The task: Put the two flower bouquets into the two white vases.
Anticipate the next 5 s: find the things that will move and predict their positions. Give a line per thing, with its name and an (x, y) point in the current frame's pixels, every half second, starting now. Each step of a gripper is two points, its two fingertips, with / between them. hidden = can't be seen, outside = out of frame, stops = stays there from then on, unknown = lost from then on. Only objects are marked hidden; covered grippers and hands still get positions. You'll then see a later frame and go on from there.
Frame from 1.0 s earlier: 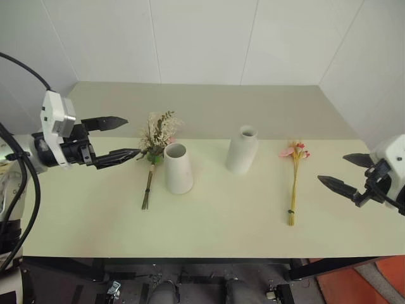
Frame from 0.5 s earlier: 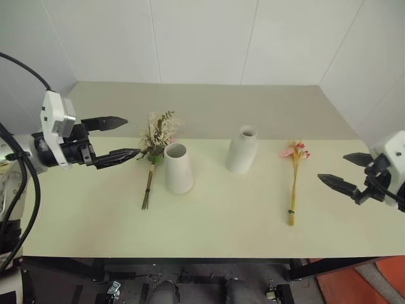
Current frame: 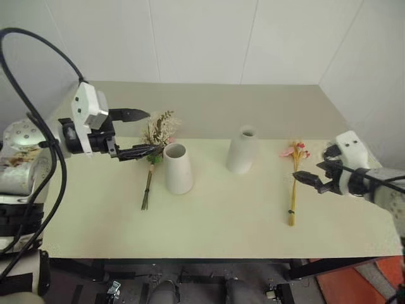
pink flower and wheat bouquet: (294, 176) (294, 176) (292, 174) (303, 76) (288, 41) (277, 56) (251, 85) (250, 96) (255, 98) stops
mixed rose and white flower bouquet: (155, 154) (152, 154) (150, 155) (148, 156) (148, 156) (147, 156) (147, 156) (149, 155) (153, 154) (153, 154) (157, 151)
left gripper: (151, 115)/(161, 148) (156, 120)/(165, 152) (156, 122)/(165, 154) (155, 120)/(165, 152) (152, 121)/(161, 152) (149, 121)/(160, 153) (149, 121)/(160, 153) (122, 123)/(144, 148) (131, 145)/(155, 152) (139, 161)/(159, 172) (153, 165)/(157, 167)
right gripper: (316, 165)/(292, 174) (303, 172)/(288, 183) (295, 175)/(289, 179) (297, 95)/(291, 99) (284, 53)/(279, 52) (272, 68)/(267, 67) (255, 82)/(248, 81) (273, 115)/(247, 122) (279, 120)/(257, 142) (265, 148)/(249, 175) (266, 148)/(249, 174)

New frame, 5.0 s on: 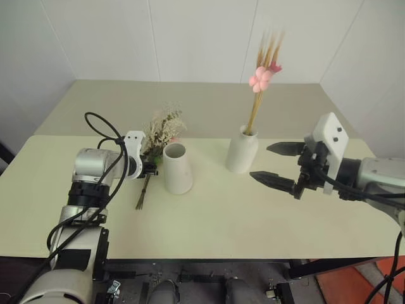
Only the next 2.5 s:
mixed rose and white flower bouquet: (157, 151) (108, 49) (131, 41) (168, 72) (182, 95) (193, 129)
left gripper: (153, 165)/(157, 167) (120, 68)/(124, 69) (142, 54)/(147, 54) (174, 88)/(178, 89) (179, 115)/(184, 119) (161, 134)/(170, 149)
right gripper: (266, 148)/(249, 174) (271, 151)/(252, 175) (272, 157)/(252, 179) (276, 158)/(255, 179) (277, 159)/(255, 179) (279, 162)/(258, 182)

